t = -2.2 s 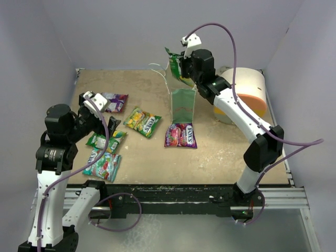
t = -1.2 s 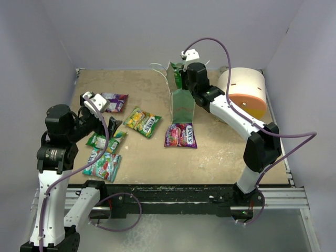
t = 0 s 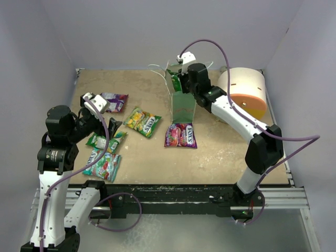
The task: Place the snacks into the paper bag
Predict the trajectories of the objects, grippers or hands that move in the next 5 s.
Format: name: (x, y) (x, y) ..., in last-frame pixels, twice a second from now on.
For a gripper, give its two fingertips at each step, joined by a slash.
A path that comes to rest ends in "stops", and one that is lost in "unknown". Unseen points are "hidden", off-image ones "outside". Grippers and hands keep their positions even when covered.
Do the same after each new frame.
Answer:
green snack packet: (181, 86) (184, 93) stops
teal snack packet: (102, 165) (102, 165) (102, 165) (102, 165) (102, 165) (102, 165) (103, 165) (106, 164) (110, 161) (122, 148) (134, 136)
robot's left gripper: (105, 106)/(122, 121) (102, 106)/(120, 119) (95, 110)/(114, 121) (93, 125)/(110, 135) (78, 144)/(94, 150) (79, 159)/(90, 163) (86, 162)/(94, 168) (94, 162)/(97, 164) (95, 155)/(95, 155) (100, 135)/(100, 135) (115, 123)/(115, 123)
robot's right gripper: (182, 81)/(183, 81) (180, 78)/(185, 76) (181, 73)/(193, 68) (180, 89)/(191, 77) (180, 132)/(184, 118) (186, 132)/(190, 117) (185, 132)/(190, 118) (186, 132)/(190, 117) (187, 132)/(192, 118) (184, 132)/(187, 117) (155, 122)/(157, 106)

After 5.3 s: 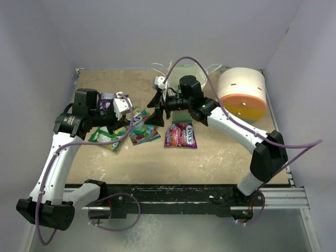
teal snack packet: (143, 128) (148, 129) (149, 128) (157, 112) (183, 72) (187, 66) (186, 72) (188, 79) (191, 83) (193, 83) (192, 86)
robot's left gripper: (130, 123)/(130, 123) (136, 124)/(136, 124) (133, 120)/(135, 126) (116, 110)/(129, 126) (110, 109)/(125, 124) (110, 110)/(125, 125) (111, 111)/(126, 125) stops
robot's right gripper: (144, 122)/(147, 107) (142, 123)/(142, 117) (143, 122)/(143, 122) (157, 103)/(157, 103) (187, 58)/(187, 58) (187, 54)/(187, 54) (183, 63)/(183, 63) (188, 68)/(189, 67) (192, 71)/(192, 71) (194, 66)/(194, 66) (191, 74)/(191, 74)

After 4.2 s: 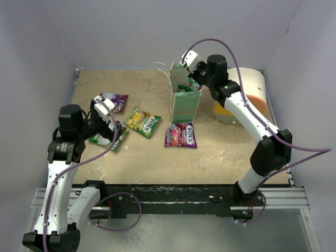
teal snack packet: (193, 83) (193, 83) (191, 89) (191, 89) (190, 90) (185, 96) (181, 100) stops
robot's left gripper: (111, 113)/(126, 127) (112, 113)/(126, 127) (112, 113)/(126, 128) (112, 113)/(126, 128) (112, 114)/(126, 129) (112, 114)/(126, 129) (109, 112)/(125, 127) (102, 110)/(119, 122) (96, 109)/(115, 119) (85, 120)/(101, 125) (89, 132)/(100, 134)
robot's right gripper: (194, 70)/(194, 70) (193, 70)/(193, 70) (190, 77)/(190, 77) (193, 76)/(193, 75) (194, 71)/(194, 71) (193, 73)/(197, 69) (192, 69)/(204, 58) (193, 94)/(204, 78) (196, 128)/(204, 111) (199, 126)/(209, 109) (199, 126)/(209, 109)

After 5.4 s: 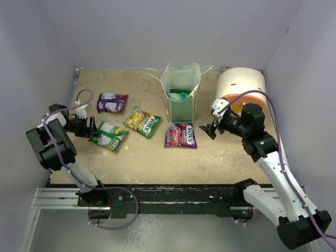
green snack packet: (109, 137) (110, 137) (114, 138) (117, 139) (117, 139) (118, 140) (120, 140) (124, 134) (137, 132) (147, 134) (151, 135)
robot's left gripper: (92, 134)/(101, 135) (95, 134)/(99, 135) (102, 136)/(102, 136) (97, 133)/(101, 136) (99, 139)/(106, 145) (103, 140)/(108, 144) (107, 143)/(109, 145) (113, 136)/(113, 136) (126, 129)/(126, 129) (135, 132)/(135, 132) (138, 132)/(138, 132)
robot's right gripper: (199, 125)/(209, 109) (200, 125)/(210, 108) (200, 124)/(210, 108) (201, 123)/(211, 108) (201, 123)/(211, 108) (201, 123)/(211, 108) (201, 123)/(212, 108) (200, 124)/(210, 108) (189, 121)/(194, 102) (161, 125)/(162, 106) (152, 130)/(151, 115)

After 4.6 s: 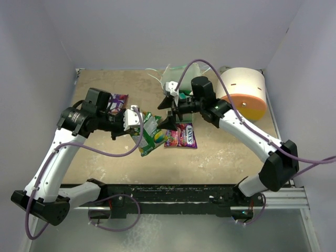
green snack packet: (149, 134) (151, 135) (153, 136) (157, 133) (175, 114) (200, 82) (191, 78) (182, 73) (179, 75) (179, 81) (180, 86)
robot's left gripper: (136, 132)/(136, 132) (139, 131)/(139, 131) (141, 132)/(141, 132) (139, 124)/(140, 133) (121, 109)/(131, 130) (110, 106)/(125, 123) (109, 107)/(124, 124) (109, 107)/(124, 125) (109, 109)/(124, 127) stops
robot's right gripper: (157, 127)/(157, 109) (152, 131)/(150, 119) (151, 127)/(151, 124) (153, 123)/(153, 123) (172, 104)/(172, 104) (205, 70)/(205, 70) (197, 53)/(198, 53) (180, 57)/(180, 56) (177, 61)/(177, 61) (177, 68)/(177, 68) (177, 75)/(177, 75)

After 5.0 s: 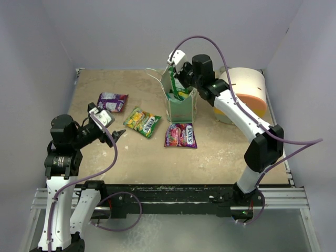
green snack packet: (180, 86) (180, 87) (185, 98) (187, 97) (187, 95) stops
purple and white snack packet: (112, 103) (112, 103) (112, 103) (112, 103) (112, 103) (112, 103) (112, 103) (112, 103) hidden (117, 106) (123, 118)
robot's left gripper: (111, 111)/(125, 128) (112, 111)/(126, 129) (113, 112)/(126, 130) (112, 112)/(126, 129) (106, 108)/(122, 122) (106, 106)/(121, 116) (112, 105)/(125, 114) (115, 108)/(123, 114) (119, 110)/(119, 110) (112, 105)/(112, 105) (118, 112)/(118, 112)
robot's right gripper: (177, 75)/(177, 75) (178, 80)/(178, 80) (176, 82)/(181, 75) (179, 79)/(189, 68) (185, 108)/(191, 95) (193, 134)/(198, 121) (200, 130)/(207, 116) (201, 129)/(209, 115) (201, 129)/(208, 116) (198, 132)/(205, 117) (189, 128)/(193, 114)

